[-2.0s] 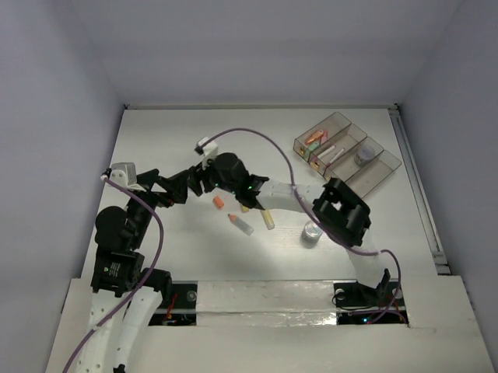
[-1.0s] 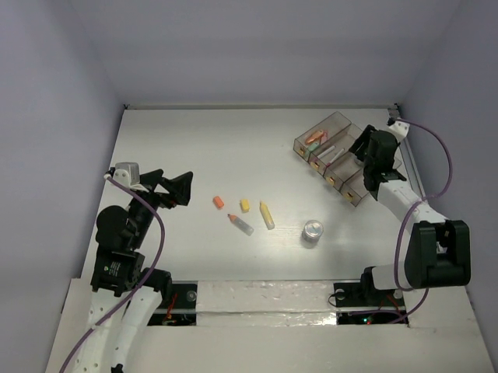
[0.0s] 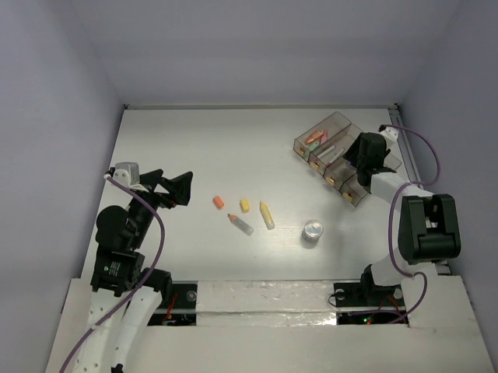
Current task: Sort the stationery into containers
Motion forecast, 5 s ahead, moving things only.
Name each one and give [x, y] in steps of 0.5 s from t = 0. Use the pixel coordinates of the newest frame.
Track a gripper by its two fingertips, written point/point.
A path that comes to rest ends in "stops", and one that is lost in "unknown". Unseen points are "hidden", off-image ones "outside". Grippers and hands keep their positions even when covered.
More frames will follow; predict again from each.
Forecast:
clear jar with shiny lid: [312, 232] [312, 232] [312, 232] [312, 232] [312, 231] [311, 231] [310, 231] [316, 204] [336, 173] [339, 168] [340, 172]
robot's right gripper: [353, 151]/[366, 159] [353, 149]/[370, 160] [340, 150]/[344, 151] [309, 202]/[327, 204] [302, 233]/[322, 232] [304, 235]/[326, 232] [301, 230]/[319, 227] [307, 192]/[325, 190] [333, 161]/[350, 164] [334, 163]/[351, 166] [332, 163]/[354, 169]

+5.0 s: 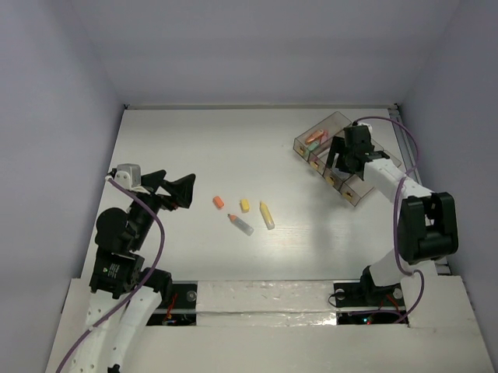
orange highlighter: [241, 225] [241, 225] [241, 225] [241, 225] [241, 225] [241, 225] hidden hidden hidden hidden [192, 187]
robot's left gripper: [166, 170]/[194, 173] [172, 167]/[198, 169] [192, 169]/[214, 170] [233, 193]/[242, 192] [231, 224]/[249, 220] [232, 226]/[249, 222] [240, 220]/[251, 218] [233, 224]/[244, 223] [239, 222]/[243, 222] [227, 211]/[232, 210] [195, 188]/[201, 188]
robot's right gripper: [332, 163]/[354, 168] [305, 167]/[324, 167] [277, 200]/[292, 196] [284, 199]/[299, 195] [290, 205]/[304, 201] [286, 211]/[299, 206] [286, 213]/[299, 208] [286, 212]/[299, 207] [286, 211]/[299, 206] [278, 205]/[282, 203] [232, 197]/[236, 196]

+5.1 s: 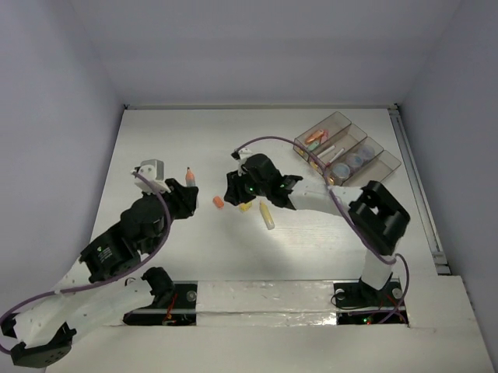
orange highlighter: [192, 187] [195, 185] [198, 181] [201, 179] [220, 179] [243, 180] [256, 180] [263, 179] stops
orange cap: [219, 202] [219, 202] [220, 204] hidden hidden [262, 135] [265, 136] [266, 136] [265, 139] [260, 144] [259, 146]
robot's left gripper: [190, 188]/[195, 187] [194, 185]/[199, 185] [198, 181]/[203, 181] [199, 179]/[204, 179] [218, 178]/[222, 179] [245, 176]/[248, 178] [258, 179]/[260, 181] [262, 174]/[263, 175] stops
robot's right gripper: [225, 198]/[233, 193] [213, 203]/[225, 196] [212, 203]/[221, 197] [217, 200]/[221, 196] [244, 155]/[249, 154] [263, 127]/[262, 128] [268, 126]/[266, 128] [262, 133]/[260, 135] [263, 133]/[261, 134] [258, 139]/[256, 139] [257, 141]/[255, 141]

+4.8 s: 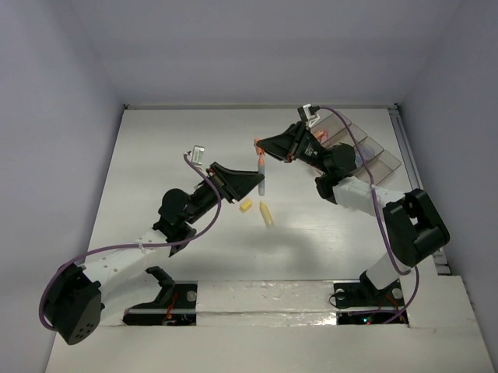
orange cap: [259, 146] [259, 145] [261, 145] [261, 146] [261, 149] [264, 150] [265, 152] [266, 152] [268, 151] stops
robot's left gripper: [261, 172]/[262, 173] [261, 174]/[262, 175] [261, 175]/[262, 176] [262, 174]/[263, 175] [262, 172]/[263, 173] [263, 168]/[264, 170] [264, 168]/[265, 169] [260, 170]/[261, 171] [258, 165]/[259, 167] [259, 162]/[260, 163] [259, 159]/[259, 161]
robot's right gripper: [257, 141]/[255, 142] [257, 140]/[255, 141] [259, 139]/[257, 140] [259, 141]/[257, 141] [260, 144]/[258, 144] [263, 148]/[261, 147] [263, 149]/[261, 148] [263, 153]/[262, 151] [266, 152]/[265, 149] stops

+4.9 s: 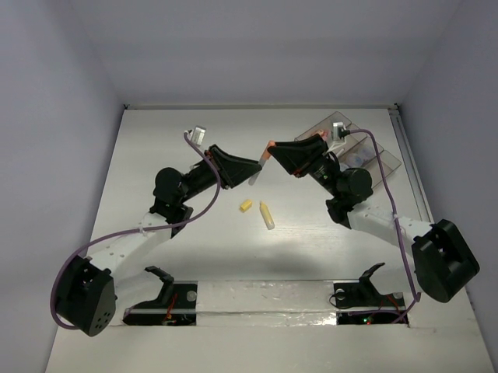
orange highlighter: [259, 166] [261, 164] [269, 173] [267, 197] [342, 166] [361, 179] [365, 189] [365, 189] hidden hidden hidden
orange cap: [269, 148] [268, 148] [265, 155] [263, 180] hidden hidden [373, 182] [372, 182] hidden hidden [372, 182]
robot's left gripper: [258, 161]/[259, 162] [259, 159]/[260, 160] [260, 155]/[261, 155] [248, 137]/[248, 137] [235, 152]/[242, 157] [231, 182]/[247, 183] [240, 196]/[255, 197] [263, 204]/[264, 204] [264, 208]/[273, 208] [263, 215]/[272, 216] [261, 214]/[271, 215]
robot's right gripper: [266, 151]/[266, 148] [264, 150]/[265, 147] [260, 158]/[262, 154] [257, 176]/[259, 173] [339, 145]/[345, 147] [383, 162]/[387, 167] [376, 163]/[388, 175] [374, 149]/[374, 149] [326, 171]/[327, 171] [311, 181]/[314, 180] [309, 184]/[312, 182]

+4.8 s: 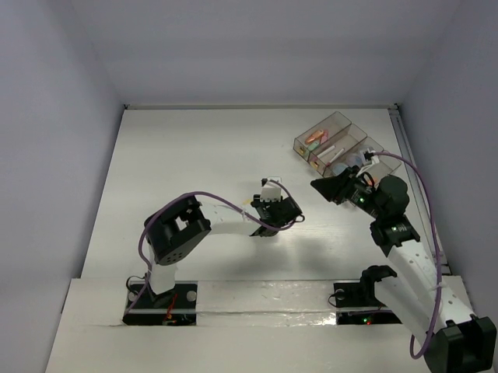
yellow highlighter: hidden hidden hidden [229, 189] [212, 190] [209, 192] [210, 192] [209, 192] [212, 193] [236, 197] [251, 192]
yellow cap: [246, 205] hidden hidden [246, 205] [246, 205] [246, 205] [246, 207] [247, 208] [250, 202] [261, 161] [274, 142]
robot's left gripper: [262, 215]/[271, 215] [265, 213]/[270, 213] [258, 208]/[263, 208] [222, 189]/[228, 189] [208, 190]/[213, 189] [208, 192]/[213, 192] [209, 192]/[214, 192] [208, 192]/[213, 192] [208, 192]/[214, 192] [228, 197]/[233, 198] [249, 190]/[253, 191]
robot's right gripper: [310, 182]/[313, 181] [303, 185]/[314, 182] [294, 190]/[301, 190] [251, 204]/[262, 203] [238, 202]/[249, 202] [230, 203]/[242, 201] [236, 215]/[247, 202] [240, 216]/[247, 205] [242, 210]/[245, 205] [259, 162]/[264, 159] [270, 136]/[273, 134]

